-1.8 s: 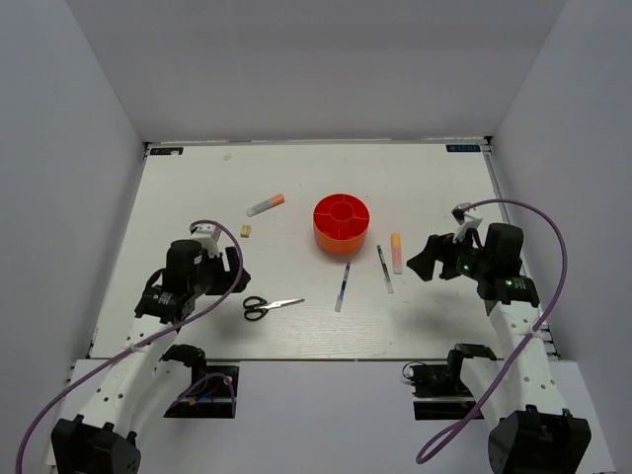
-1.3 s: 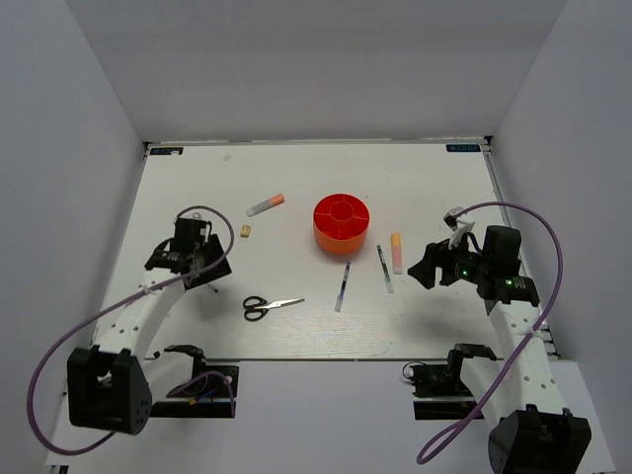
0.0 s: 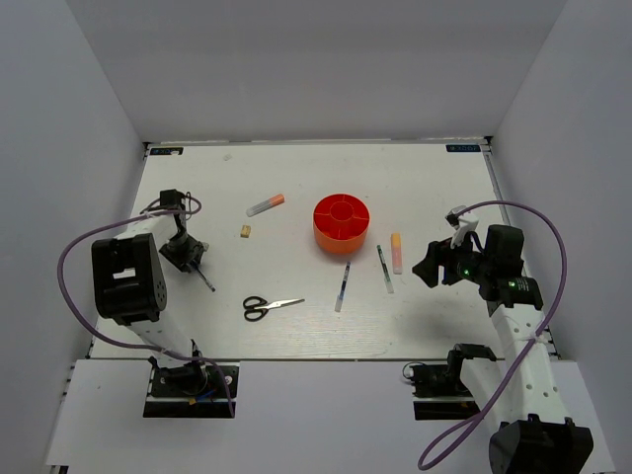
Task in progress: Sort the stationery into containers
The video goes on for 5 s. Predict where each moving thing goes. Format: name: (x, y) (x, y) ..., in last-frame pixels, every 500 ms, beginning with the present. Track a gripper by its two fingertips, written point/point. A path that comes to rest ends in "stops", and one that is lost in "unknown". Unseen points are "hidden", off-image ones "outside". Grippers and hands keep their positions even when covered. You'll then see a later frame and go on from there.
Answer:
dark pen: (201, 275) (238, 247) (278, 218) hidden (334, 182) hidden hidden (339, 199) stops
robot's left gripper: (188, 271)/(196, 263) (194, 266)/(195, 265) (276, 207)/(278, 207) (328, 173)/(330, 173) (332, 176)/(334, 176) (330, 168)/(331, 168) (329, 178)/(330, 178) (321, 189)/(333, 192) (322, 197)/(330, 199) (337, 280)/(343, 282) (341, 284)/(352, 289)
robot's right gripper: (413, 268)/(433, 260) (414, 268)/(434, 260) (424, 263)/(424, 263) (426, 263)/(426, 263) (426, 263)/(426, 263) (426, 263)/(426, 263) (426, 263)/(426, 263) (427, 262)/(427, 262) (427, 263)/(427, 263) (422, 266)/(433, 263) (422, 266)/(433, 263)

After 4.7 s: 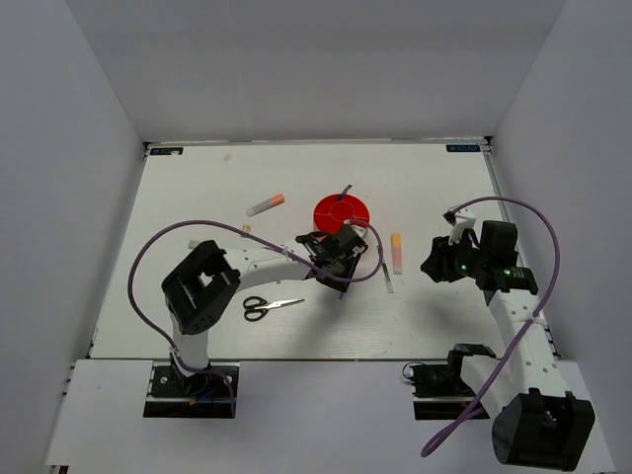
blue pen: (343, 286) (344, 286) (339, 286) (324, 281) (312, 208) (324, 189) (327, 195) (329, 201) hidden (319, 219) (319, 219)
robot's left gripper: (336, 284)/(346, 288) (345, 279)/(355, 284) (344, 278)/(344, 278) (335, 276)/(335, 276) (317, 204)/(317, 204) (328, 182)/(328, 182) (327, 190)/(327, 190) (323, 196)/(333, 197) (324, 209)/(324, 209) (225, 280)/(249, 277) (226, 287)/(249, 284)
robot's right gripper: (422, 266)/(433, 263) (422, 266)/(433, 263) (422, 266)/(433, 262) (422, 266)/(433, 262) (422, 266)/(433, 262) (422, 266)/(433, 262) (422, 266)/(433, 262) (422, 266)/(433, 262) (424, 265)/(424, 265) (383, 266)/(392, 261) (378, 259)/(386, 255)

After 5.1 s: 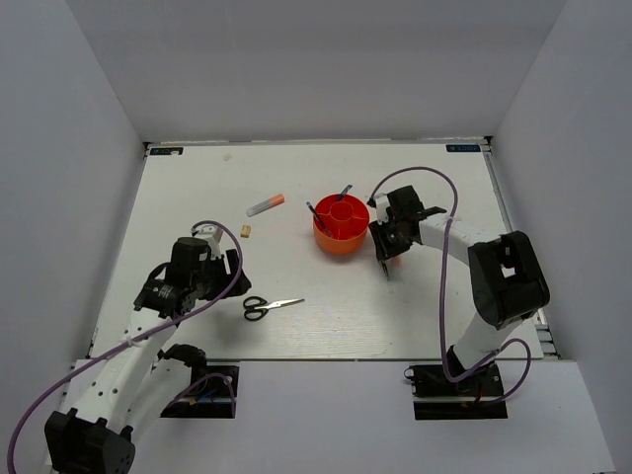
green pen: (384, 267) (373, 251) (361, 235) (349, 219) (329, 212) (306, 211) (313, 218) (318, 218) (322, 207) (323, 207) (325, 213)
robot's right gripper: (378, 258)/(386, 254) (381, 260)/(383, 259) (385, 268)/(385, 268) (357, 216)/(357, 216) (306, 195)/(306, 195) (298, 203)/(298, 203) (305, 215)/(305, 215) (307, 210)/(307, 210) (313, 195)/(313, 195) (313, 198)/(313, 198) (318, 207)/(318, 207)

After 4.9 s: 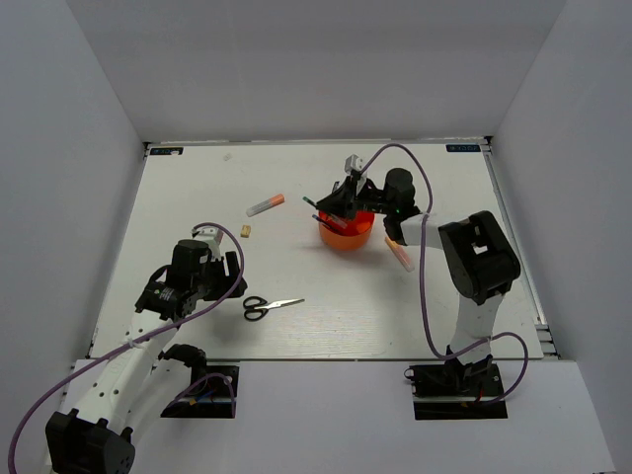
pink highlighter with yellow-orange cap: (400, 253) (400, 253) (400, 253) (400, 253) (400, 253) (400, 253) (400, 253) (400, 253) (399, 250) (402, 251) (397, 210)
robot's right gripper: (316, 204)/(316, 204) (319, 213)/(320, 207) (322, 218)/(324, 209) (327, 221)/(329, 212) (331, 226)/(334, 214) (335, 224)/(336, 217) (369, 217)/(387, 203) (390, 256)/(400, 250) (391, 252)/(402, 245) (395, 248)/(400, 245) (388, 201)/(393, 197)

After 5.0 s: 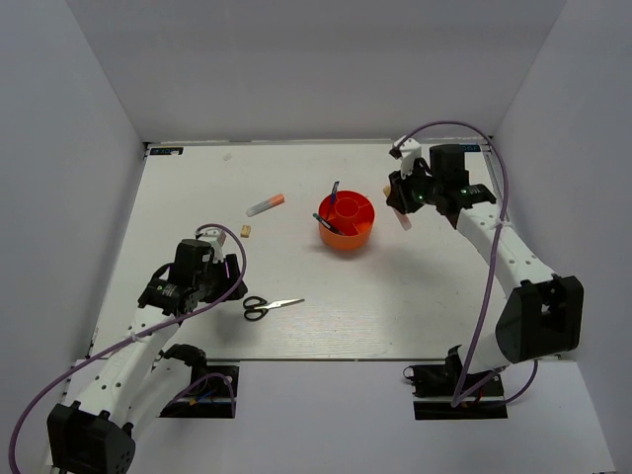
pink highlighter with yellow-orange cap: (397, 207) (372, 173) (361, 168) (356, 174) (354, 186) (348, 197) stops
robot's left gripper: (226, 290)/(246, 289) (226, 291)/(246, 290) (226, 292)/(246, 290) (226, 292)/(246, 290) (226, 292)/(246, 290) (226, 292)/(246, 290) (238, 285)/(238, 285) (253, 211)/(272, 213) (268, 194)/(283, 203) (270, 201)/(276, 204) (267, 207)/(273, 210)
robot's right gripper: (388, 201)/(393, 197) (366, 167)/(371, 164) (357, 158)/(362, 154) (351, 167)/(356, 164) (348, 179)/(352, 176) (345, 187)/(354, 179) (353, 164)/(357, 161) (376, 239)/(376, 239) (385, 262)/(385, 262) (388, 261)/(388, 261) (392, 256)/(392, 256)

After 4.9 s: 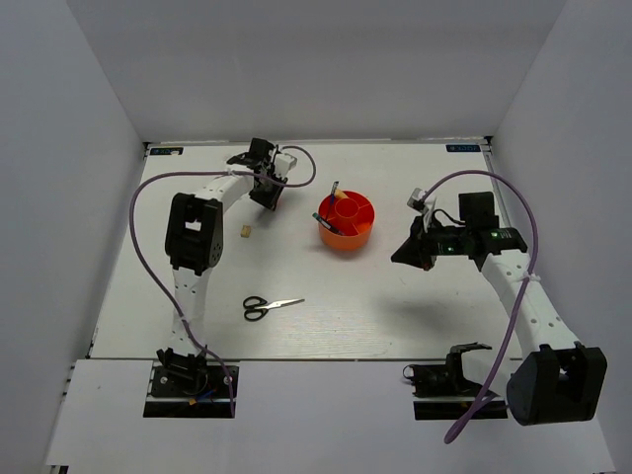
grey highlighter with orange cap: (269, 210) (292, 191) (345, 166) (361, 162) (359, 178) (358, 185) (355, 192) stops
robot's left gripper: (269, 206)/(274, 209) (273, 157)/(279, 158) (347, 154)/(352, 156) (363, 151)/(367, 153) (361, 167)/(366, 169) (359, 179)/(364, 182) (357, 185)/(362, 187) (353, 187)/(360, 191) (352, 186)/(359, 191) (352, 185)/(357, 187) (319, 174)/(330, 178)
robot's right gripper: (391, 257)/(391, 257) (393, 260)/(393, 260) (392, 267)/(392, 267) (395, 266)/(395, 266) (399, 265)/(399, 265) (402, 262)/(402, 262) (405, 257)/(405, 256) (407, 249)/(407, 248) (407, 248)/(408, 246) (408, 248)/(408, 246) (410, 238)/(416, 233)

